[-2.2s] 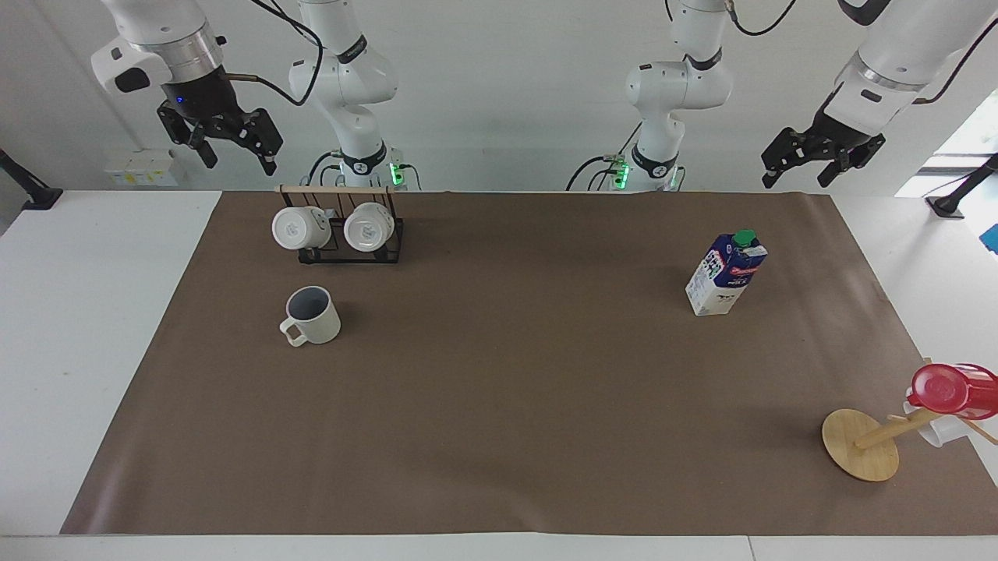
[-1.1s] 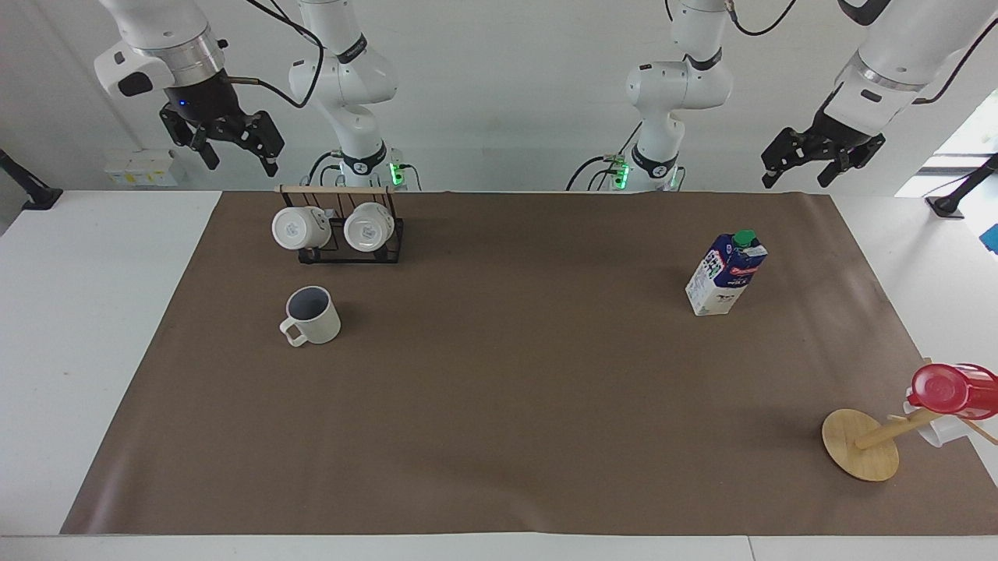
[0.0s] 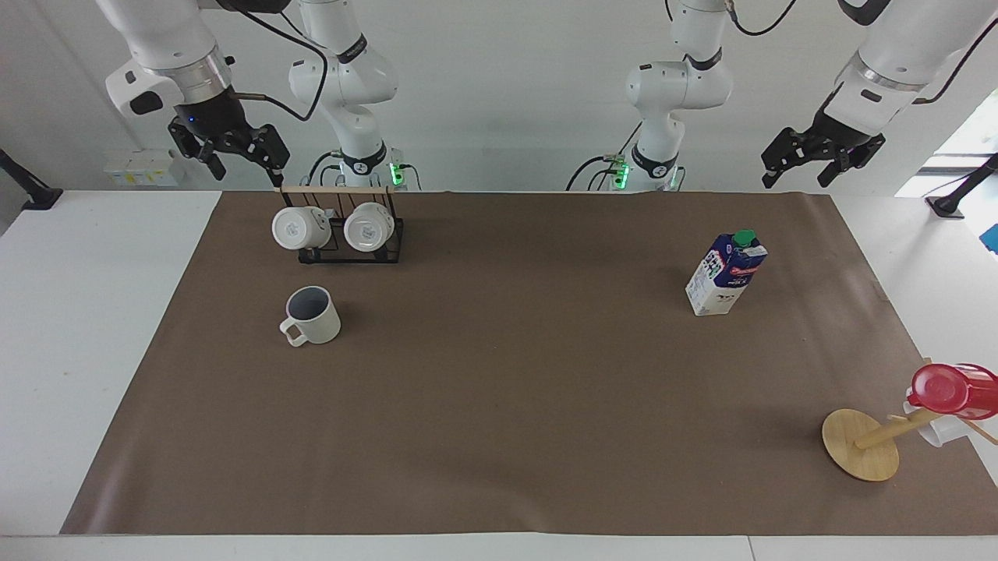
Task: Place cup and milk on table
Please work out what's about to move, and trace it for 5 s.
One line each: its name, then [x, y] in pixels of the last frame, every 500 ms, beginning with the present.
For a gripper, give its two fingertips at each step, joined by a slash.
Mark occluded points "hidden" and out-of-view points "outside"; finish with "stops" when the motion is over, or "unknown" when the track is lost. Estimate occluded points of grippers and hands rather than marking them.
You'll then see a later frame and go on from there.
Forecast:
white mug with dark interior: [312, 315] [312, 315] [312, 315] [312, 315] [312, 315] [312, 315] [313, 318] [334, 313] [403, 289] [472, 282] [494, 293]
robot's left gripper: [770, 184]/[822, 182] [770, 184]/[822, 182] [770, 184]/[822, 182] [770, 184]/[822, 182] [770, 184]/[822, 182] [770, 184]/[822, 182] [770, 184]/[822, 182] [770, 184]/[822, 182] [771, 184]/[822, 182] [769, 184]/[820, 183] [750, 207]/[799, 206]
robot's right gripper: [223, 177]/[277, 184] [264, 242]/[314, 246] [291, 284]/[337, 287] [302, 303]/[345, 306] [305, 310]/[348, 313] [315, 313]/[341, 315] [330, 319]/[331, 320] [347, 314]/[349, 314] [430, 286]/[432, 286] [500, 282]/[501, 283] [515, 295]/[517, 295]

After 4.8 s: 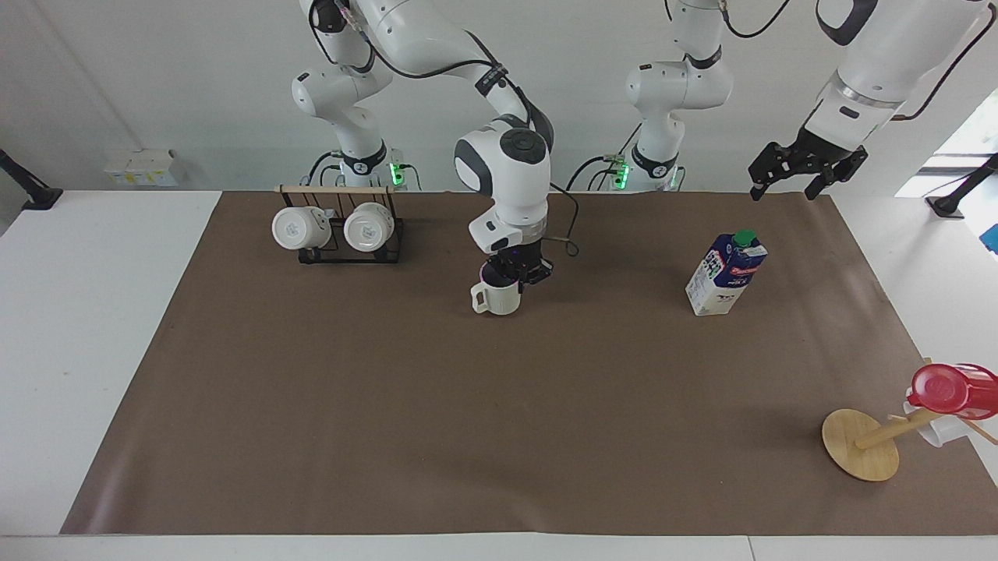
blue and white milk carton: [725, 274] [725, 274] [725, 274] [725, 274] [725, 274] [725, 274] [726, 274] [729, 271] [717, 261] [669, 252] [631, 257]
robot's left gripper: [758, 197]/[808, 196] [743, 214]/[791, 213] [732, 231]/[778, 231] [724, 241]/[770, 242] [720, 247]/[765, 248] [721, 251]/[765, 253] [725, 254]/[757, 255] [729, 254]/[752, 255] [724, 241]/[747, 241] [670, 231]/[691, 230] [630, 235]/[651, 233]
robot's right gripper: [517, 291]/[519, 292] [512, 299]/[514, 300] [513, 302]/[514, 302] [512, 304]/[514, 304] [501, 301]/[525, 307] [495, 285]/[538, 293] [447, 251]/[494, 259] [376, 241]/[424, 250] [291, 233]/[341, 241] [236, 227]/[286, 234] [217, 206]/[270, 214]

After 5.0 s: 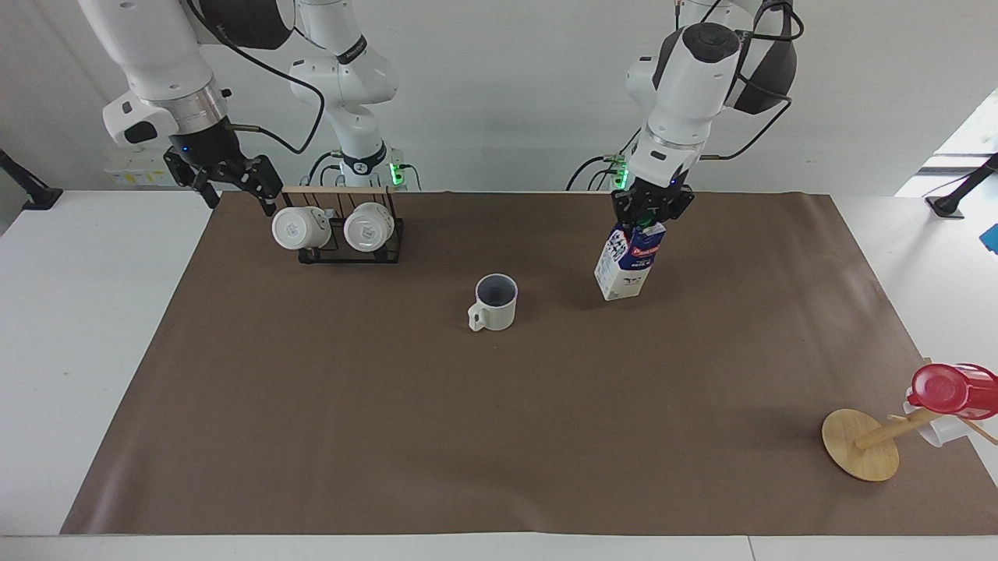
blue and white milk carton: [630, 257] [601, 271] [572, 279] [566, 284] stops
robot's left gripper: [629, 236]/[650, 234] [598, 252]/[619, 250] [567, 260]/[587, 258] [562, 264]/[582, 263] [561, 268]/[581, 267] [555, 267]/[587, 266] [552, 259]/[597, 258] [598, 228]/[648, 226] [690, 215]/[744, 214] [744, 202]/[798, 201] [758, 192]/[812, 192]
robot's right gripper: [216, 205]/[269, 212] [201, 157]/[257, 165] [207, 162]/[264, 168] [210, 166]/[266, 172] [209, 166]/[266, 172] [208, 165]/[265, 171] [210, 165]/[266, 171] [212, 165]/[268, 171] [214, 168]/[270, 173] stops

